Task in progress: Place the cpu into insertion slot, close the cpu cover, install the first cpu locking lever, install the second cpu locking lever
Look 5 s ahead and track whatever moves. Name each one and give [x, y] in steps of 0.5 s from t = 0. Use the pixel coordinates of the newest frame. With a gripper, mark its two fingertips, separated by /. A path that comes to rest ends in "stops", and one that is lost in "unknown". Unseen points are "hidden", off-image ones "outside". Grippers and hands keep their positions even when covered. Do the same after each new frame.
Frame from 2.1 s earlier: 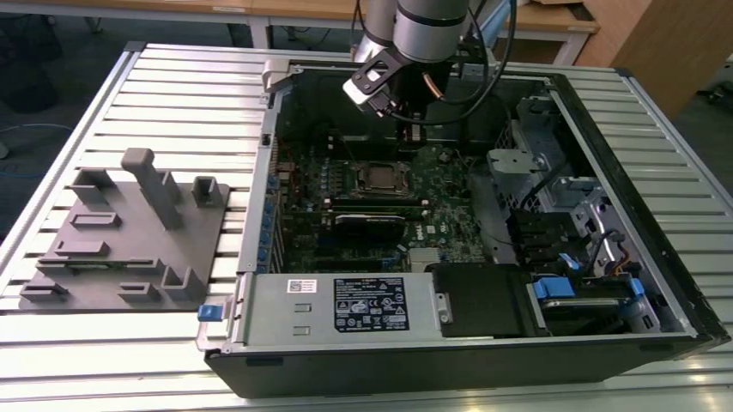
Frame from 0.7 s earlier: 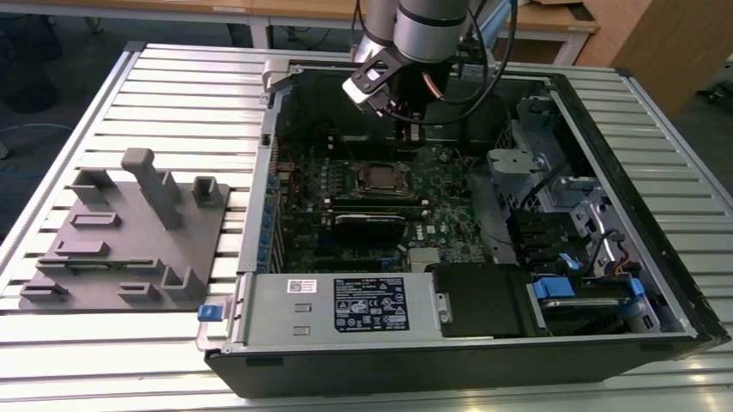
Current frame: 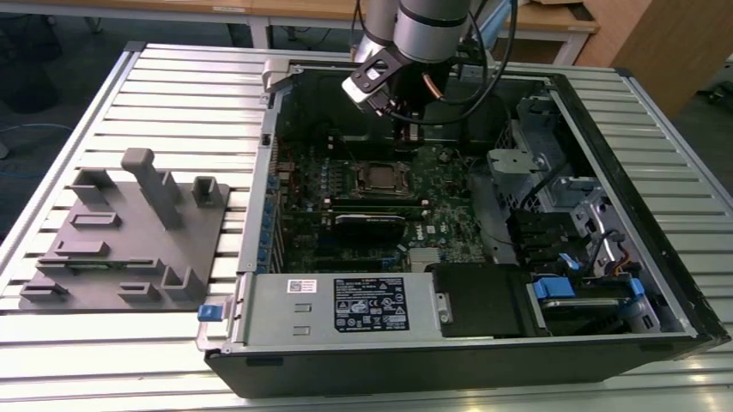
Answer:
gripper: [397, 166]/[397, 166] [397, 166]/[397, 166] [396, 166]/[396, 166] [394, 168]/[394, 168] [393, 170]/[393, 170] [392, 172]/[392, 172] [390, 174]/[390, 174] stops

